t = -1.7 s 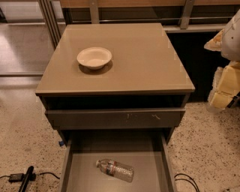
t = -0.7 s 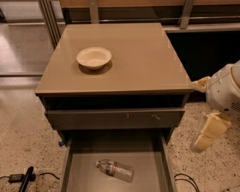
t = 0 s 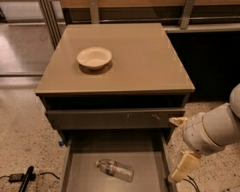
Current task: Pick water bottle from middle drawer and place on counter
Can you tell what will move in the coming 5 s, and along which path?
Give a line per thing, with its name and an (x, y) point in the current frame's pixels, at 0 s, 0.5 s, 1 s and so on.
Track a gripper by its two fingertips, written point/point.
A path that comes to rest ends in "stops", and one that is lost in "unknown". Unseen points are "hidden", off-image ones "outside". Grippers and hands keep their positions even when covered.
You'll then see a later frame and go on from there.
robot gripper: (170, 120)/(172, 180) (162, 125)/(163, 181) (154, 130)/(153, 182) (148, 136)/(145, 184) (145, 142)/(140, 187) (139, 147)/(135, 190) (133, 154)/(127, 190) (130, 158)/(120, 190) (128, 156)/(116, 190) (131, 157)/(117, 190) (133, 158)/(117, 190)

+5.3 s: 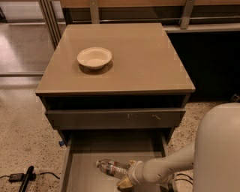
clear plastic water bottle: (116, 170) (114, 170) (114, 170) (113, 166) (113, 154) (117, 149) (124, 158) (126, 143) (132, 120) (133, 118) (139, 111)
robot gripper: (130, 162)/(118, 185) (127, 165)/(119, 181) (126, 165)/(119, 181) (125, 160)/(118, 176) (126, 149)/(121, 164) (130, 144)/(128, 160) (139, 151)/(139, 168) (141, 135)/(141, 153) (147, 113)/(145, 131) (149, 111)/(147, 129) (156, 104)/(154, 123)

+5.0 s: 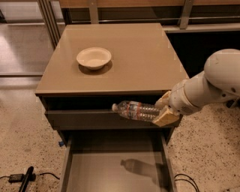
clear plastic water bottle: (139, 111) (147, 98) (152, 74) (152, 70) (147, 65) (136, 56) (128, 50) (129, 54) (131, 61) stops
robot gripper: (156, 104)/(154, 123) (166, 89)/(163, 110) (173, 66)/(169, 88) (173, 62)/(169, 85) (167, 57)/(164, 80) (155, 47)/(153, 69) (147, 40)/(144, 61) (145, 46)/(144, 64) (147, 52)/(145, 68) stops

